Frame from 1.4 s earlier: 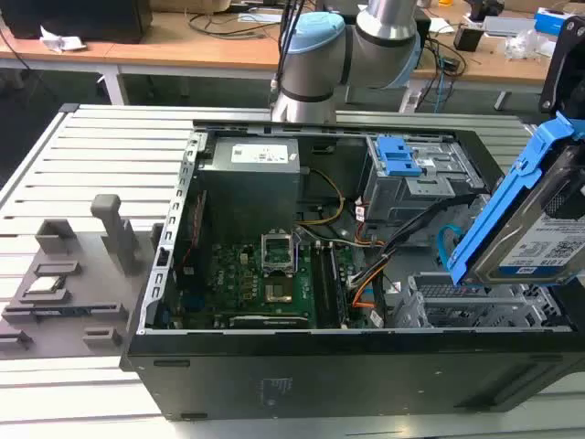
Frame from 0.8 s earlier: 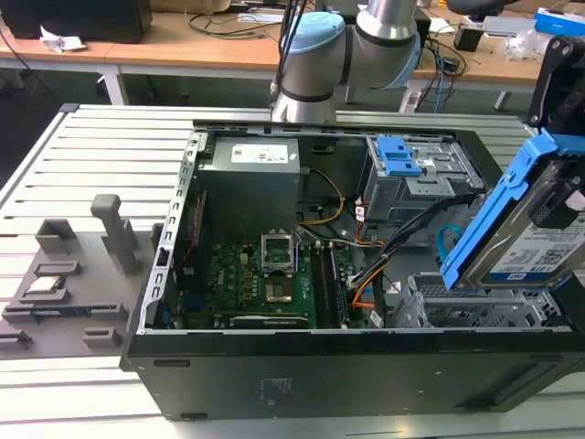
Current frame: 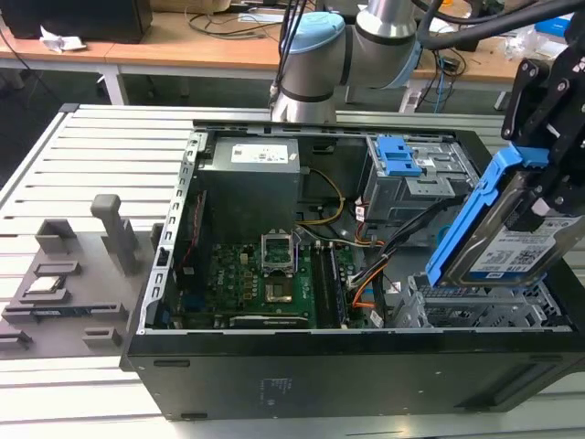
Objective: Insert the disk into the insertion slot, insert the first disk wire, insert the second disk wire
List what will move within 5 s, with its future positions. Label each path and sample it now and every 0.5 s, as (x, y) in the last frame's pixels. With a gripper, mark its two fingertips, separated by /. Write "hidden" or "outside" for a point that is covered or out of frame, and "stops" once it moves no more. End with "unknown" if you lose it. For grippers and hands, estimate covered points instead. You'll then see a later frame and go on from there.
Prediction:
hard disk in blue caddy: (522, 221) (518, 226) (513, 230) (510, 233) (507, 235) (504, 238) (500, 242) (497, 247) (493, 252) (488, 257) (486, 259)
black two-finger gripper: (521, 227)/(516, 211) (516, 232)/(512, 216) (512, 237)/(507, 221) (508, 240)/(503, 225) (505, 242)/(501, 226) (502, 246)/(497, 230) (499, 250)/(494, 235) (495, 254)/(491, 239) (491, 259)/(487, 244) (488, 264)/(483, 249) (485, 267)/(480, 252)

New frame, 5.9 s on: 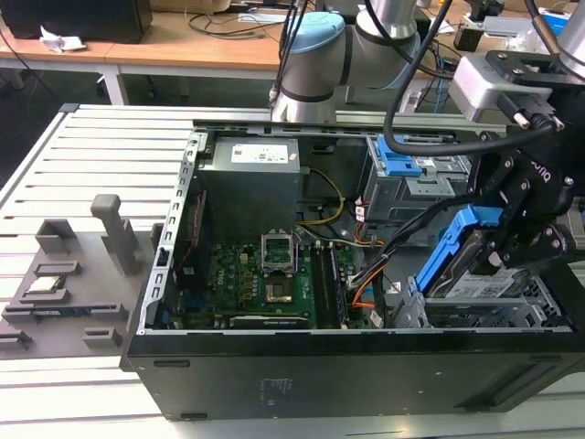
hard disk in blue caddy: (483, 262) (466, 289) (456, 305) stops
black two-finger gripper: (482, 272)/(477, 256) (482, 272)/(470, 250) (483, 270)/(468, 247) (484, 267)/(473, 249) (485, 264)/(477, 251) (488, 260)/(484, 251) (492, 243)/(488, 236) (489, 240)/(485, 233) (486, 240)/(481, 233) (487, 245)/(479, 232) (488, 249)/(476, 231)

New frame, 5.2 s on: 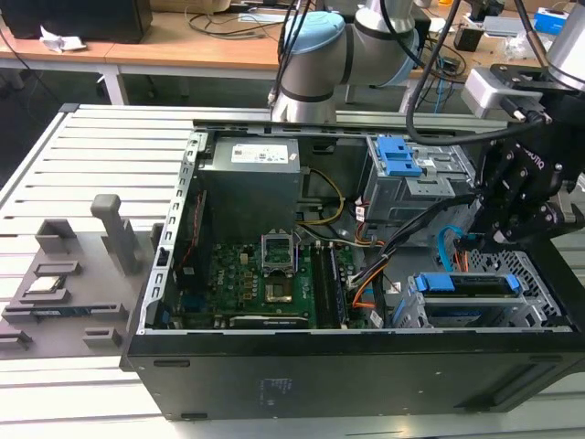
black two-finger gripper: (488, 251)/(475, 230) (487, 251)/(475, 231) (485, 250)/(476, 235) (482, 247)/(478, 241) (483, 254)/(480, 248) (485, 261)/(481, 255) (487, 269)/(483, 262) (488, 276)/(485, 270) (489, 280)/(485, 273) stops

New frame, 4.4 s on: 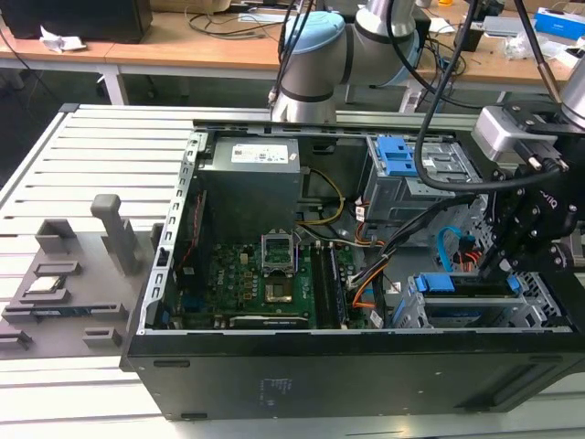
black two-finger gripper: (488, 281)/(484, 274) (488, 281)/(484, 275) (487, 282)/(484, 275) (488, 282)/(484, 273) (489, 282)/(484, 271) (495, 273)/(490, 261) (504, 257)/(500, 247) (510, 247)/(505, 239) (511, 248)/(505, 237) (518, 252)/(504, 229) (504, 251)/(489, 227)

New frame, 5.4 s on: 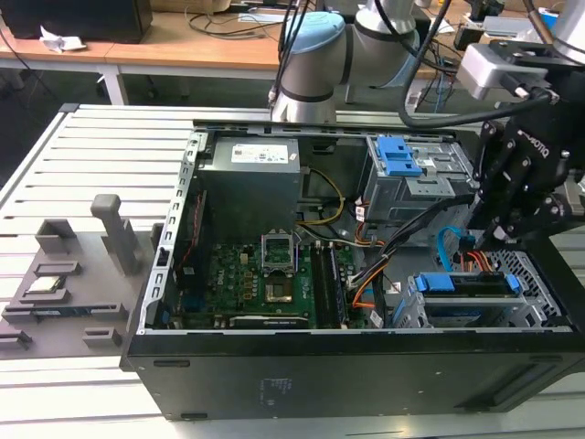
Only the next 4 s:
blue SATA data cable: (447, 241) (447, 241) (447, 241) (447, 241) (448, 242) (449, 245) (450, 247) stops
black two-finger gripper: (489, 249)/(474, 226) (476, 252)/(463, 230) (468, 256)/(457, 235) (466, 253)/(460, 241) (466, 256)/(461, 248) (467, 263)/(462, 255) (468, 269)/(464, 262) (469, 276)/(465, 268) (470, 280)/(465, 273)

